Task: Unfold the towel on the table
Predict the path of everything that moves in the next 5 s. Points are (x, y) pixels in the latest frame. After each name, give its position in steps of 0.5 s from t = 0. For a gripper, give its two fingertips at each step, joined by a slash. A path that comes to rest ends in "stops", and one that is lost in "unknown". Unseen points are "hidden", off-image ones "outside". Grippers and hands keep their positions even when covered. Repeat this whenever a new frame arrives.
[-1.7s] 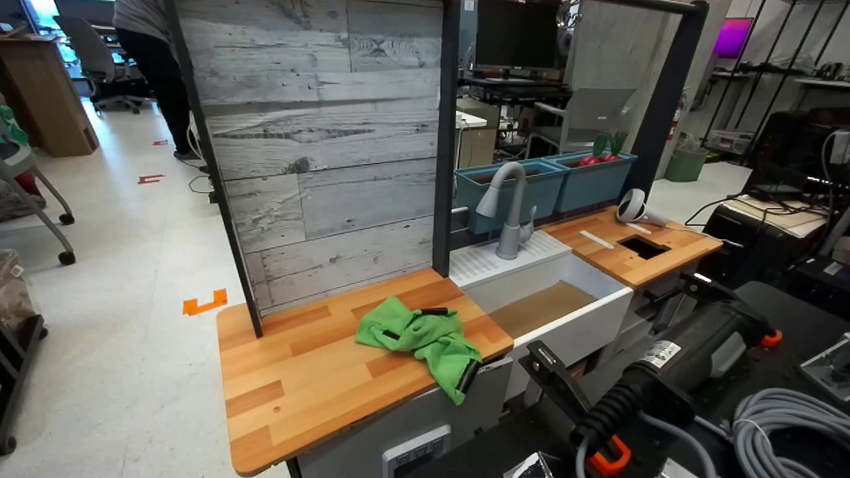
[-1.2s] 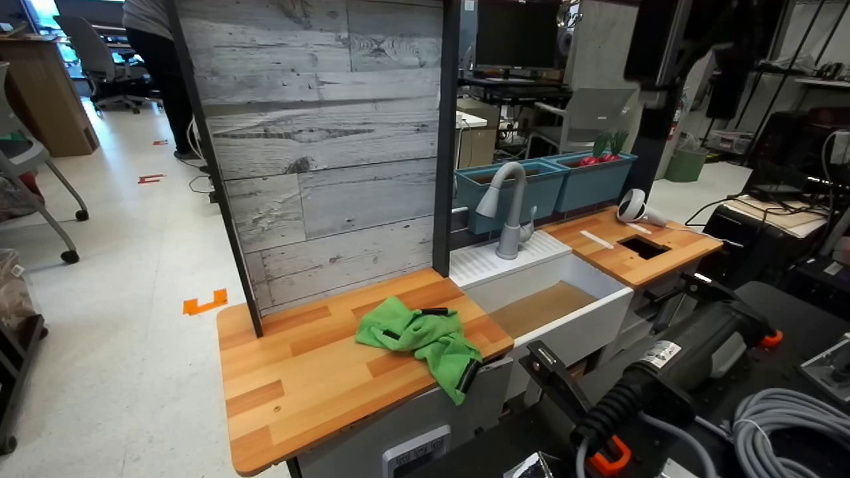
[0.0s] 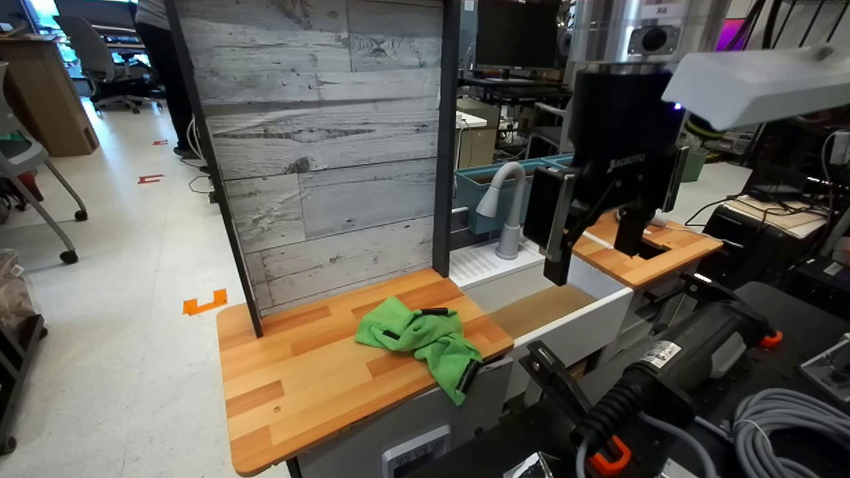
gripper: (623, 252)/(558, 279) (623, 252)/(558, 279) (585, 197)/(523, 219) (508, 167)/(455, 188) (480, 236)/(442, 265) (482, 247)/(451, 277) (483, 264)/(456, 297) (469, 289)/(456, 325) (458, 278)/(446, 311) (453, 282)/(441, 316) (445, 293)/(437, 315)

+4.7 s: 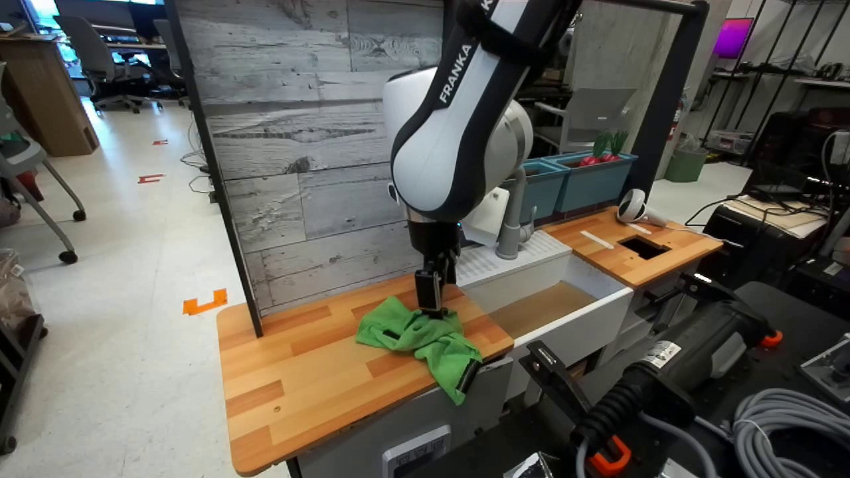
green towel: (425, 341) (426, 340) (426, 338) (426, 335) (414, 345) (384, 374) (365, 366) (381, 323) (388, 310) (389, 315) (394, 323)
gripper: (450, 283)/(438, 317) (445, 299)/(439, 314) (445, 312)/(445, 313) (446, 307)/(445, 308) (454, 291)/(454, 293) (415, 329)/(415, 331) (380, 320)/(379, 322) (413, 245)/(413, 246) (419, 240)/(418, 241) (442, 258)/(442, 259) (476, 273)/(475, 274)

